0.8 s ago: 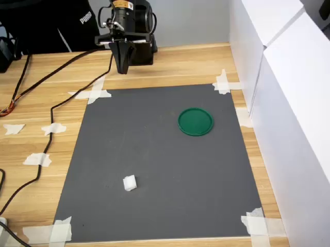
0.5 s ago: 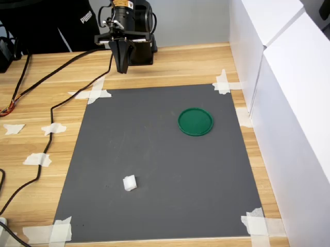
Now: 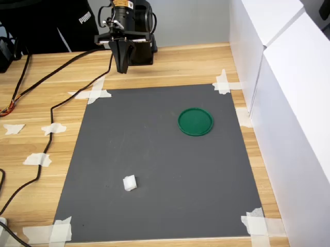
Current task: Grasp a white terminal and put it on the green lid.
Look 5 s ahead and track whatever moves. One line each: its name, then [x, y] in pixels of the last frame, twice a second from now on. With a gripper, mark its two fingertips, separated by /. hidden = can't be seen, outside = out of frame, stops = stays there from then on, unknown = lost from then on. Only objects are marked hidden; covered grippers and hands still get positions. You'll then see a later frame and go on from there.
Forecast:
gripper: [123, 72]/[123, 72] [116, 65]/[116, 65] [110, 69]/[110, 69] [105, 83]/[105, 83] [107, 97]/[100, 99] [118, 110]/[82, 125] [120, 119]/[82, 138] [137, 142]/[105, 164] [140, 162]/[109, 181] [142, 168]/[112, 188] [142, 171]/[116, 189]

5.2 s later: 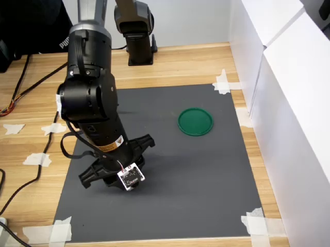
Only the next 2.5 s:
white terminal: [130, 183] [139, 168] [165, 123] [180, 101] [190, 105] [200, 108]
gripper: [138, 174]/[121, 186] [136, 166]/[124, 174] [171, 115]/[160, 124] [181, 92]/[175, 101] [199, 89]/[194, 98] [200, 102]/[194, 110]

